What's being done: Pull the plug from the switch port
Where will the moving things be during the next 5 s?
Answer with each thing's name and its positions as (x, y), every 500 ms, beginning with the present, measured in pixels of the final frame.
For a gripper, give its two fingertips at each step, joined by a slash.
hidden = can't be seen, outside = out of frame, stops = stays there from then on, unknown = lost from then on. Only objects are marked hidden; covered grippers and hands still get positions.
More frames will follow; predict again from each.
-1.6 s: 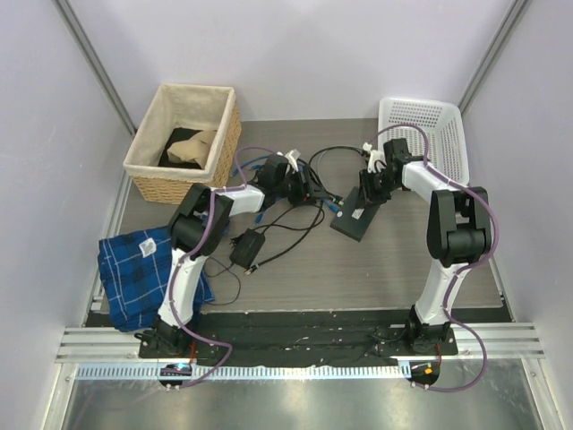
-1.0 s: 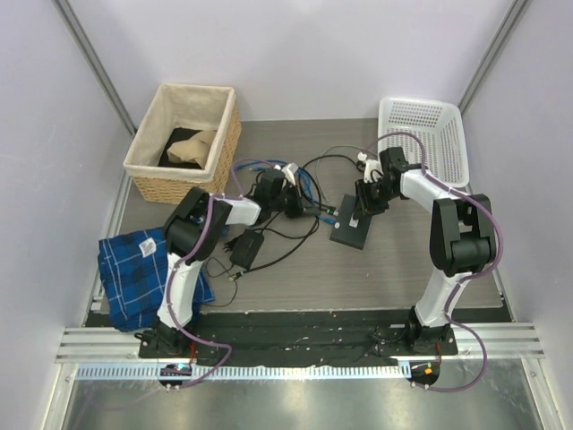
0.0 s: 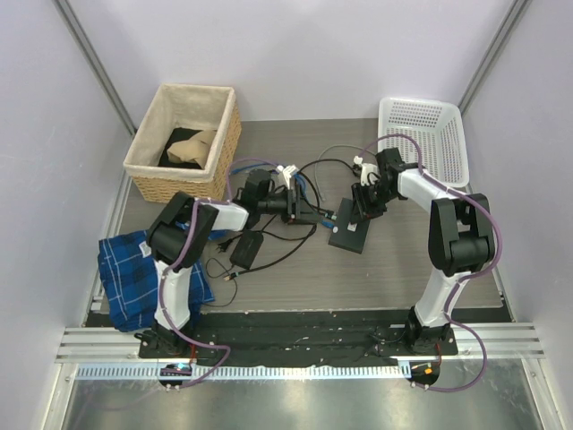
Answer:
black ethernet cable: (321, 179) (321, 179) (321, 178) (321, 177) (321, 174) (320, 173) (322, 173) (329, 173) (335, 176) (334, 178) (331, 174)
robot's left gripper: (316, 222)/(323, 219) (319, 233)/(330, 227) (327, 229)/(338, 219) (330, 226)/(335, 219) (326, 223)/(335, 213) (319, 222)/(329, 211) (320, 220)/(329, 209) (329, 218)/(332, 215) (334, 220)/(335, 219) (330, 224)/(331, 223) (319, 218)/(319, 218)
robot's right gripper: (351, 223)/(357, 223) (349, 224)/(356, 224) (347, 225)/(355, 225) (347, 225)/(355, 225) (346, 226)/(354, 226) (341, 228)/(348, 229) (340, 229)/(348, 229) (340, 232)/(347, 234) (339, 238)/(347, 240) stops

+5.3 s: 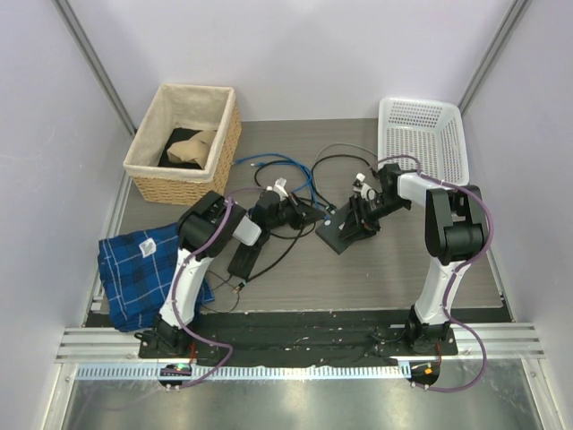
black network switch: (346, 227) (338, 224) (323, 222) (317, 224) (320, 209) hidden (330, 211) (330, 211) (330, 211) (330, 211) (330, 216)
blue ethernet cable: (286, 176) (284, 173) (296, 171) (299, 177) (320, 165) (321, 174) (291, 202) (278, 214) (277, 215) (269, 222) (267, 225)
blue ethernet cable: (292, 180) (290, 178) (305, 168) (311, 168) (327, 168) (314, 208) (327, 241) (331, 248) (331, 245) (331, 245) (323, 253)
black ethernet cable: (284, 218) (282, 217) (283, 210) (282, 208) (289, 190) (289, 188) (275, 203) (266, 215) (263, 218) (263, 226) (273, 227)
black ethernet cable: (333, 172) (326, 169) (334, 163) (337, 161) (347, 166) (362, 194) (341, 231) (338, 263) (339, 269) (339, 269) (320, 278)
black power adapter with cord: (245, 258) (245, 258) (244, 258) (244, 258) (246, 249) stops
robot's left gripper: (322, 213)/(322, 212) (316, 211)/(317, 211) (313, 199)/(313, 200) (309, 201)/(309, 202) (307, 181)/(313, 189) (278, 189)/(292, 194) (272, 206)/(286, 202) (242, 201)/(255, 194) (222, 176)/(239, 177) (246, 142)/(256, 143) (287, 213)/(296, 214)
robot's right gripper: (340, 238)/(347, 242) (341, 221)/(353, 223) (352, 198)/(359, 181) (335, 227)/(336, 208) (331, 214)/(334, 208) (342, 214)/(346, 206) (354, 266)/(351, 236) (368, 244)/(367, 210) (347, 194)/(360, 177) (343, 183)/(349, 180) (354, 217)/(359, 215)

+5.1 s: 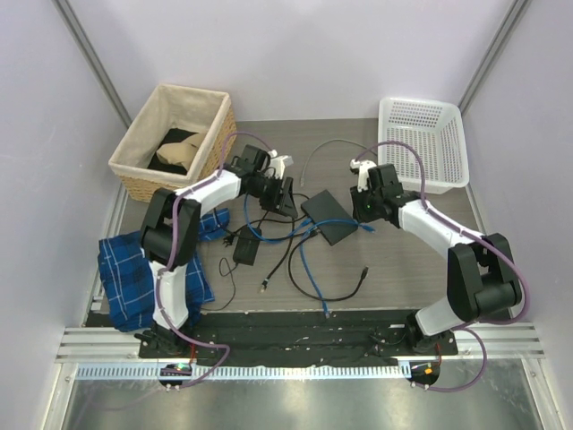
robot's left gripper: (288, 214)/(297, 215) (299, 218)/(307, 216) (304, 217)/(310, 215) (301, 219)/(306, 218) (297, 221)/(302, 220) (296, 225)/(303, 224) (303, 221)/(310, 219) (309, 220)/(313, 218) stops
robot's right gripper: (355, 215)/(360, 213) (340, 201)/(351, 198) (340, 221)/(347, 219) (337, 218)/(344, 217) (347, 241)/(352, 239) (345, 245)/(356, 241) (336, 223)/(344, 220) (331, 222)/(339, 219) stops

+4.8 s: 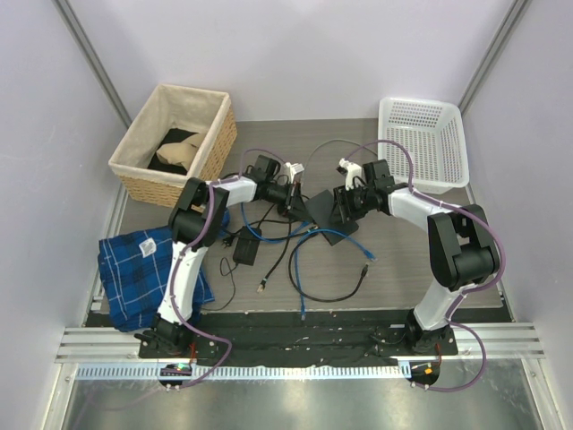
blue ethernet cable: (267, 225) (269, 225) (267, 222) (243, 213) (253, 220) (255, 225) stops
robot's left gripper: (311, 221)/(312, 221) (310, 225)/(311, 225) (306, 221)/(307, 221) (277, 191)/(279, 191) (287, 191)/(295, 191) (307, 221)/(314, 219) (313, 224)/(319, 222) (314, 226)/(319, 225) (318, 229)/(322, 227) stops

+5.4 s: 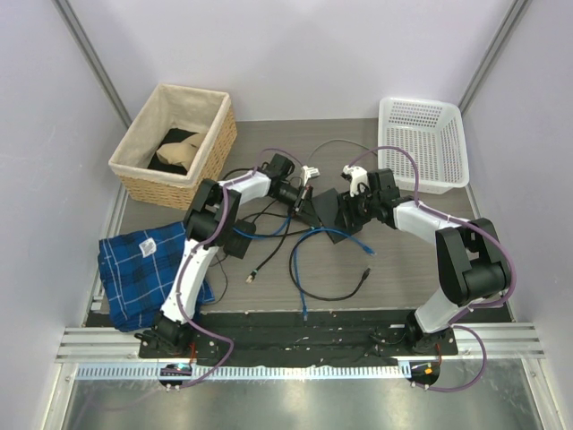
blue ethernet cable: (259, 227) (259, 227) (253, 233) (250, 231) (254, 236) (256, 239) stops
blue ethernet cable: (319, 255) (319, 255) (319, 256) (319, 256) (319, 256) (319, 257) (318, 260) (317, 267) stops
robot's left gripper: (319, 227)/(319, 227) (320, 227)/(320, 227) (309, 235)/(309, 235) (287, 207)/(289, 207) (287, 204)/(295, 206) (310, 225)/(315, 228) (311, 232)/(314, 234) (310, 239)/(313, 240) (314, 233)/(319, 231) (319, 230)/(324, 227) (322, 229)/(328, 228)

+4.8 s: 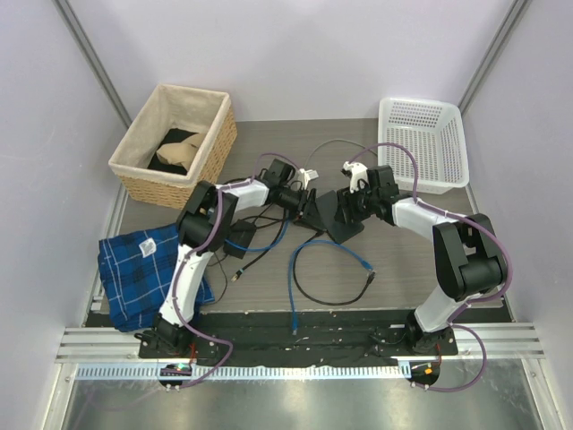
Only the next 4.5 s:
blue ethernet cable: (315, 270) (315, 270) (315, 270) (315, 270) (315, 270) (315, 270) (314, 269) (298, 253) (263, 213) (263, 215)
black ethernet cable: (324, 281) (324, 281) (324, 281) (324, 281) (325, 281) (326, 281) (323, 282) (302, 268) (269, 224) (269, 223)
robot's left gripper: (320, 230)/(325, 228) (324, 229)/(329, 228) (325, 230)/(329, 229) (327, 231)/(328, 231) (328, 231)/(329, 231) (328, 230)/(330, 230) (328, 231)/(330, 231) (299, 228)/(301, 228) (268, 169)/(286, 177) (250, 134)/(275, 145)
robot's right gripper: (336, 219)/(347, 213) (336, 217)/(347, 212) (336, 217)/(348, 211) (336, 216)/(347, 211) (336, 216)/(348, 211) (336, 216)/(348, 211) (336, 216)/(348, 211) (336, 216)/(347, 210) (342, 206)/(356, 201) (361, 166)/(391, 158)

